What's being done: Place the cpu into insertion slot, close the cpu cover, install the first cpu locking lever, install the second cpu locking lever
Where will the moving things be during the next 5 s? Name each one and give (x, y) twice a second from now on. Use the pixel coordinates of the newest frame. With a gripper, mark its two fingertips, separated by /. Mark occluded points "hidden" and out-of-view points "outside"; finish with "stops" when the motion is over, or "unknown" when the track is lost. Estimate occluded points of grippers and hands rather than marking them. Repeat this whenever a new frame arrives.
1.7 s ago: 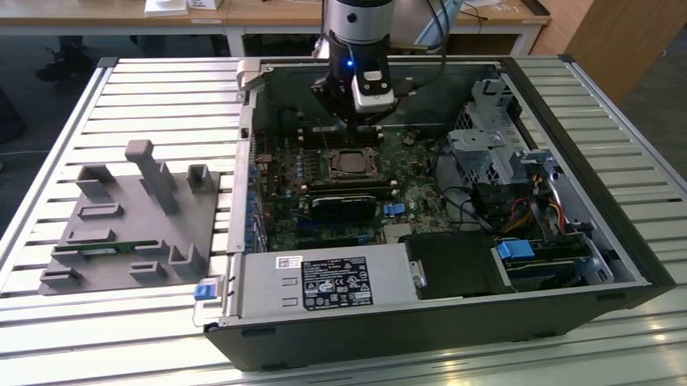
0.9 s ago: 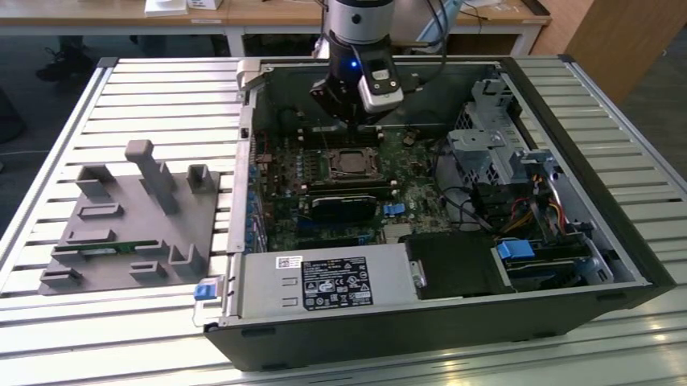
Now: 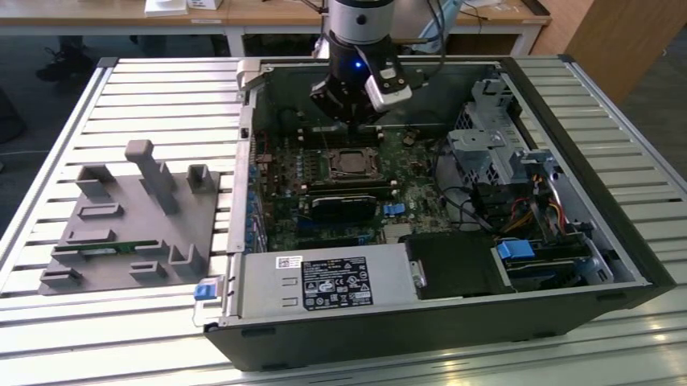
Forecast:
gripper: (352, 144)/(352, 143) (352, 143)/(352, 143) (352, 143)/(351, 143) (351, 144)/(350, 144) (349, 144)/(349, 144) (343, 144)/(342, 144) (339, 144)/(339, 144) (337, 144)/(337, 144) (333, 145)/(333, 145) (328, 145)/(327, 145) (323, 146)/(322, 146)

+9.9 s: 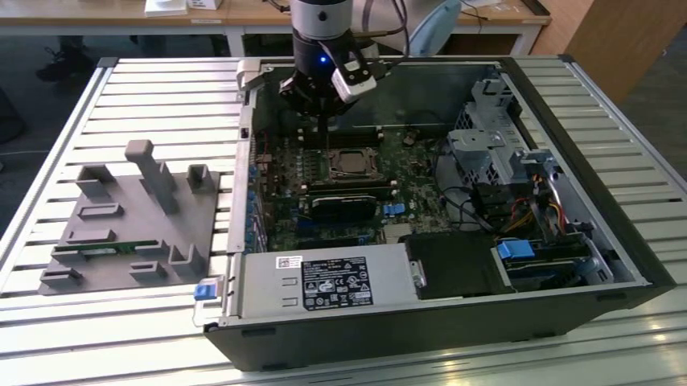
metal CPU locking lever: (327, 134) (331, 134) (339, 135) (344, 139) stops

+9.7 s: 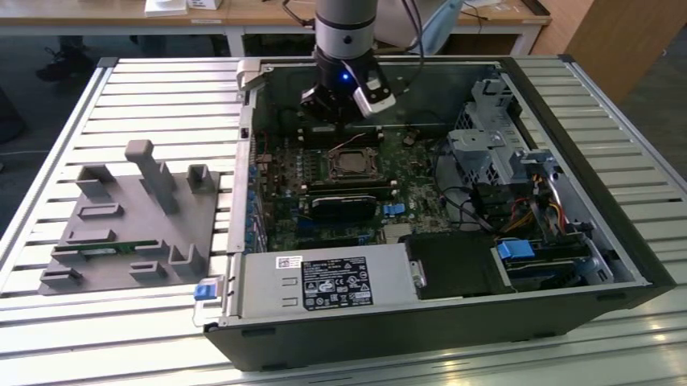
gripper: (340, 141)/(340, 141) (344, 140)/(344, 140) (346, 140)/(346, 140) (348, 140)/(348, 140) (353, 140)/(352, 140) (357, 140)/(356, 140) (358, 142)/(358, 142) (358, 145)/(358, 145) stops

